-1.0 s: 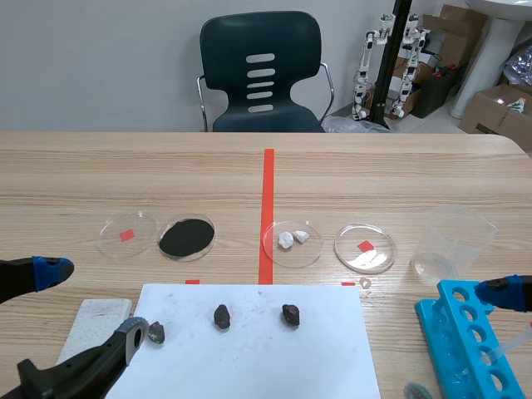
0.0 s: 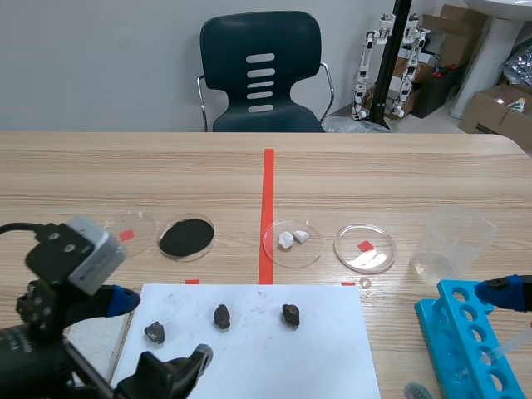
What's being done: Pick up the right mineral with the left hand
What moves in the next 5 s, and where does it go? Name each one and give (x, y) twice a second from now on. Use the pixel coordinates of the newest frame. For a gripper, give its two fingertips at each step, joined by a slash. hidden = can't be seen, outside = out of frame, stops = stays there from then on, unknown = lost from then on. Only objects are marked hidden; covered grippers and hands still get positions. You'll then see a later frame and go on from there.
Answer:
robot's left gripper: (140, 305)/(203, 349) (203, 262)/(276, 293) (229, 256)/(302, 274) (252, 283)/(326, 294) (266, 283)/(337, 301) (257, 287)/(326, 306) (248, 297)/(316, 317) (250, 298)/(318, 317) (253, 299)/(314, 316) (276, 305)/(290, 309) (278, 306)/(290, 309)

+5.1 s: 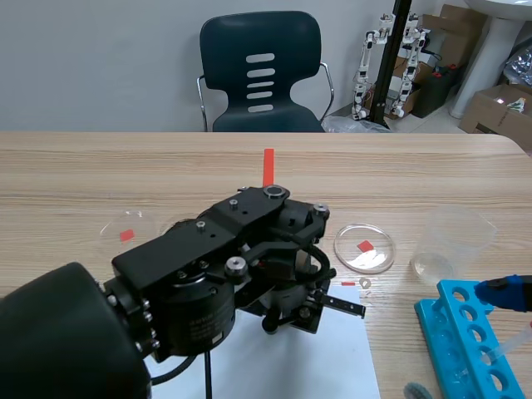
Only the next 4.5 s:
dark brown mineral: hidden hidden (177, 254) (151, 270) (140, 282) stops
robot's left gripper: (283, 308)/(295, 311) (249, 248)/(262, 248) (186, 254)/(198, 256) (138, 274)/(152, 278) (132, 287)/(145, 293) stops

